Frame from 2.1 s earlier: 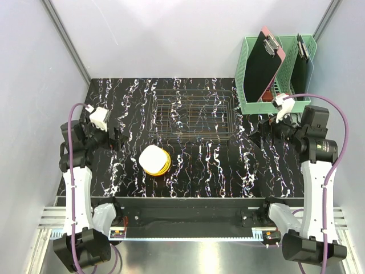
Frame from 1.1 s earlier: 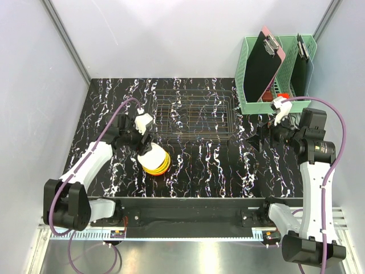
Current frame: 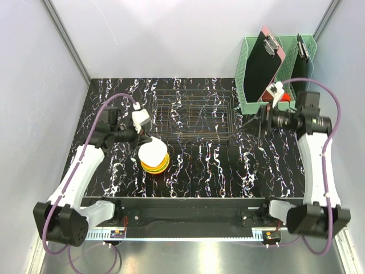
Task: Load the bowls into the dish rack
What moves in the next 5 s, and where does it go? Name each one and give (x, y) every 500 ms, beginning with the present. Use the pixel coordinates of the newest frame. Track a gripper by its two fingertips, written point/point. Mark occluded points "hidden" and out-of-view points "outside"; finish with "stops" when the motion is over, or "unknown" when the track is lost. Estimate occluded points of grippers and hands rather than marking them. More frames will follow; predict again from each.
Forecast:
square green bowl with white interior: (152, 152) (166, 147) (178, 146) (185, 144) (187, 142) (185, 142) (182, 145) (181, 146) (181, 148) (182, 145) (180, 139)
robot's left gripper: (152, 139)/(152, 139) (169, 130)/(169, 130) (182, 132)/(182, 132) (188, 127)/(188, 127) (189, 127)/(189, 127) (184, 128)/(184, 128) (183, 130)/(183, 130) (182, 132)/(182, 132) (183, 133)/(183, 133) (182, 128)/(182, 128) (181, 122)/(181, 122)
robot's right gripper: (238, 130)/(246, 124) (209, 123)/(211, 123) (197, 132)/(197, 133) (190, 138)/(189, 139) (190, 140)/(189, 142) (191, 140)/(190, 141) (189, 138)/(187, 137) (187, 140)/(185, 139) (185, 145)/(182, 143) (192, 136)/(189, 135) (195, 132)/(193, 130)

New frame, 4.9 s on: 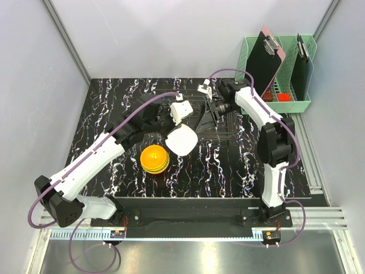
square green bowl with white interior: (181, 140) (176, 138) (187, 143) (193, 146) (195, 141) (194, 141) (194, 142) (194, 141) (193, 138) (192, 136) (203, 119)
robot's left gripper: (181, 125)/(181, 125) (176, 121)/(176, 121) (189, 128)/(189, 128) (198, 131)/(198, 131) (200, 125)/(200, 125) (200, 124)/(200, 124) (199, 125)/(199, 125) (199, 125)/(199, 126) (199, 115)/(202, 135) (166, 97)/(177, 117) (139, 125)/(151, 141)
robot's right gripper: (196, 131)/(193, 130) (197, 129)/(195, 127) (206, 119)/(204, 121) (203, 130)/(199, 128) (203, 139)/(199, 137) (203, 140)/(199, 138) (202, 139)/(200, 137) (202, 139)/(200, 137) (202, 138)/(200, 138) (199, 136)/(199, 135) (202, 118)/(209, 115)

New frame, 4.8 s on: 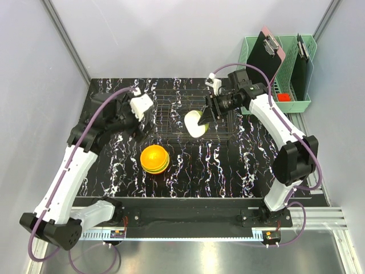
square green bowl with white interior: (197, 124) (218, 108) (215, 111) (212, 115) (210, 118) (209, 120) (209, 120) (209, 120) (208, 120) (205, 118) (203, 116)
round orange bowl: (154, 158) (154, 158) (154, 158) (154, 158) (154, 158) (154, 158) (154, 158) (154, 158) (154, 157) (154, 151) (153, 147)
robot's left gripper: (140, 112)/(153, 130) (138, 149)/(149, 163) (139, 153)/(149, 167) (140, 153)/(150, 166) (141, 152)/(150, 166) (140, 152)/(150, 165) (142, 147)/(152, 160) (143, 147)/(150, 155) (146, 151)/(147, 151) (147, 142)/(147, 142) (147, 138)/(147, 138)
robot's right gripper: (199, 124)/(204, 121) (212, 111)/(221, 106) (211, 113)/(219, 105) (211, 117)/(217, 108) (205, 123)/(213, 111) (202, 127)/(212, 113) (202, 115)/(213, 101) (211, 110)/(223, 97) (215, 111)/(227, 98) (218, 116)/(229, 103) (215, 118)/(226, 105)

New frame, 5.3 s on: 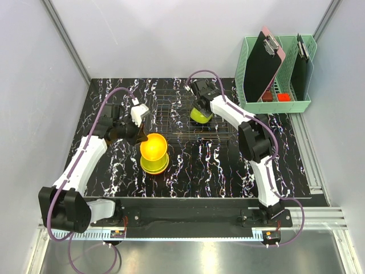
square green bowl with white interior: (201, 114) (196, 110) stops
round orange bowl: (153, 147) (154, 147) (155, 147) (156, 143) (167, 143) (169, 139) (170, 136) (171, 136) (171, 136) (171, 136) (174, 136)
robot's left gripper: (147, 138)/(147, 138) (148, 138)/(148, 138) (148, 138)/(148, 138) (149, 132)/(149, 132) (161, 128)/(161, 128) (165, 127)/(165, 127) (163, 124)/(163, 124) (165, 124)/(165, 124) (165, 124)/(165, 124) (165, 124)/(165, 124) (157, 112)/(169, 127)
robot's right gripper: (212, 111)/(223, 99) (208, 112)/(218, 100) (209, 113)/(219, 101) (198, 107)/(213, 94) (185, 131)/(188, 130) (185, 129)/(184, 133) (182, 129)/(182, 135) (179, 129)/(180, 135) (176, 131)/(177, 137) stops

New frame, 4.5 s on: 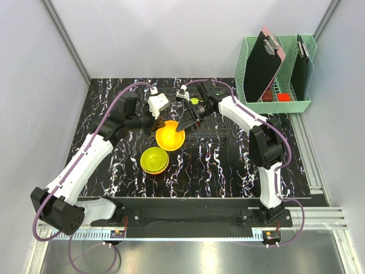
round orange bowl: (171, 136) (174, 137) (181, 133) (200, 116) (207, 113) (209, 115) hidden (208, 118) (207, 118) (207, 121) (207, 129)
robot's left gripper: (165, 124)/(165, 124) (153, 110)/(166, 124) (141, 129)/(155, 142) (141, 143)/(153, 156) (142, 145)/(153, 158) (142, 146)/(153, 159) (142, 146)/(153, 159) (145, 150)/(152, 158) (148, 152)/(150, 155) stops
robot's right gripper: (177, 131)/(177, 136) (176, 132)/(177, 136) (181, 132)/(188, 130) (194, 115)/(205, 109) (205, 117)/(217, 109) (203, 119)/(212, 109) (205, 124)/(212, 113) (205, 125)/(212, 114) (205, 126)/(211, 115) (203, 129)/(210, 114) (199, 135)/(207, 119)

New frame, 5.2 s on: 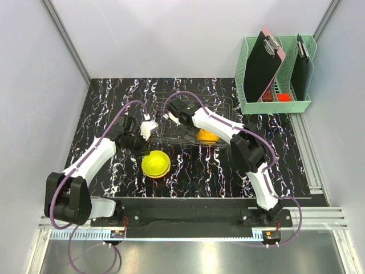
round orange bowl: (208, 134) (207, 136) (207, 136) (207, 137) (197, 138) (193, 138) stops
round lime-green bowl: (156, 163) (156, 163) (156, 163) (155, 162) (155, 162) (155, 162) (156, 155) (160, 151) (165, 147) (167, 144) (168, 143)
robot's left gripper: (149, 153)/(149, 153) (149, 153)/(149, 153) (150, 153)/(150, 153) (149, 151)/(149, 151) (149, 151)/(149, 151) (149, 151)/(149, 151) (149, 146)/(149, 146) (154, 140)/(154, 140) (159, 132)/(159, 132) (163, 131)/(163, 131) (163, 128)/(163, 128)
robot's right gripper: (196, 138)/(204, 122) (194, 131)/(203, 116) (216, 118)/(216, 118) (218, 128)/(218, 128) (206, 133)/(206, 133) (204, 130)/(204, 130) (197, 133)/(204, 123) (180, 142)/(186, 131) (174, 142)/(176, 135) (175, 135)/(175, 132) (175, 136)/(175, 135)

